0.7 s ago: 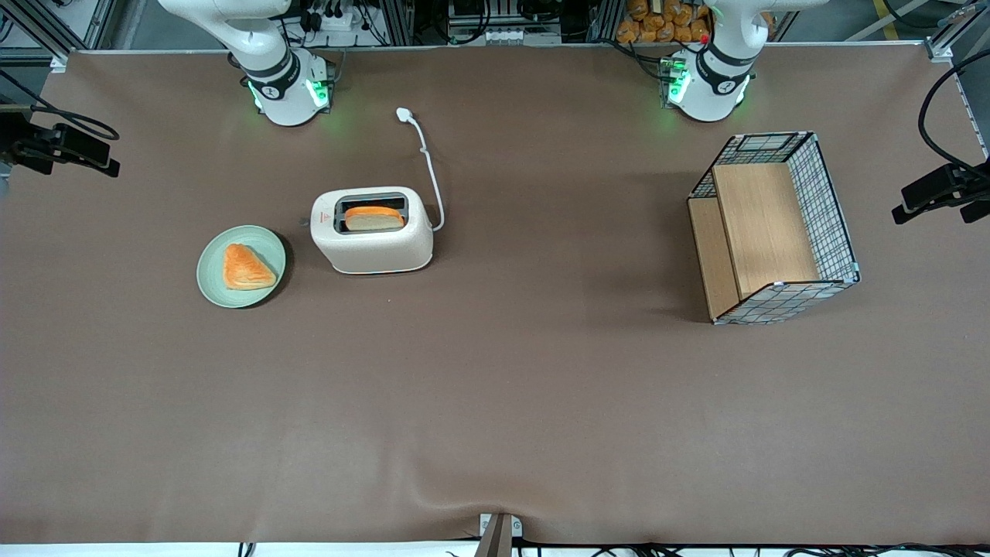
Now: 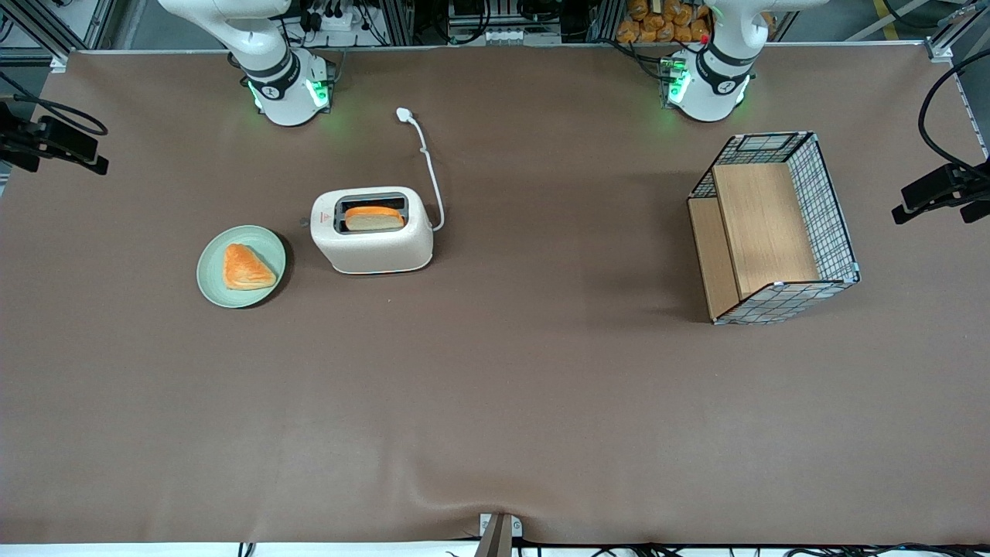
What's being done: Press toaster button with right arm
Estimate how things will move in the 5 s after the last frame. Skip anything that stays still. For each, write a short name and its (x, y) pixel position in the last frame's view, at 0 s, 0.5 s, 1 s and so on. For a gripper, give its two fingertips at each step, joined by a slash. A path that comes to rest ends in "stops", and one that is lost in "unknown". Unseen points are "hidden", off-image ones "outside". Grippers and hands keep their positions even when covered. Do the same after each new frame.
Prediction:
gripper: (43, 167)/(106, 169) (52, 158)/(113, 160) (99, 160)/(153, 158) (148, 159)/(195, 156) (187, 162)/(217, 159) (247, 189)/(248, 189) (281, 203)/(281, 203) (297, 212)/(298, 212) (291, 220)/(291, 220) (303, 219)/(303, 219) (306, 222)/(306, 222)

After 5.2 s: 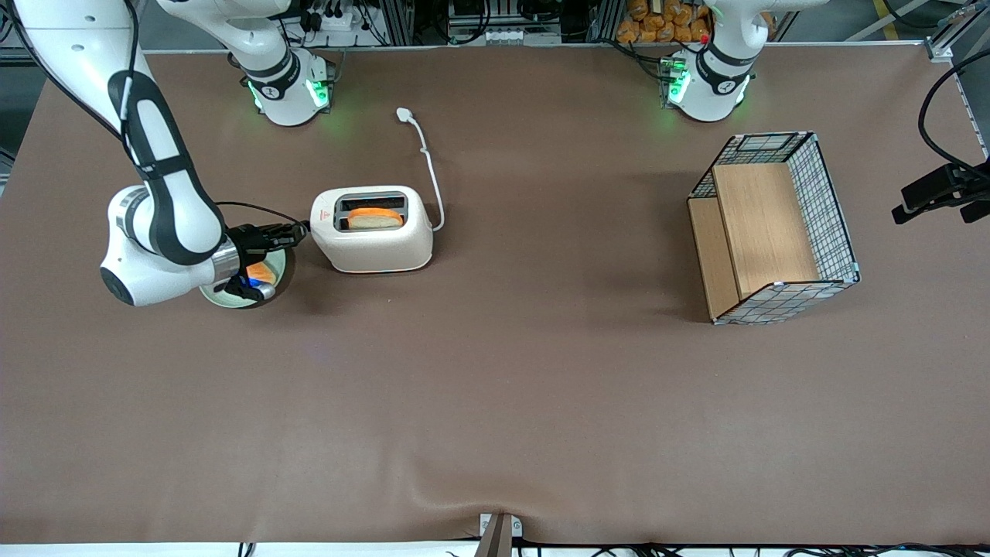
gripper: (309, 224)/(309, 224) (315, 230)/(315, 230) (315, 230)/(315, 230) (301, 241)/(304, 241) (257, 263)/(281, 264) (211, 297)/(247, 293) (186, 279)/(227, 271) (149, 258)/(196, 248) (91, 224)/(145, 219) (42, 205)/(102, 205) (43, 205)/(103, 207)

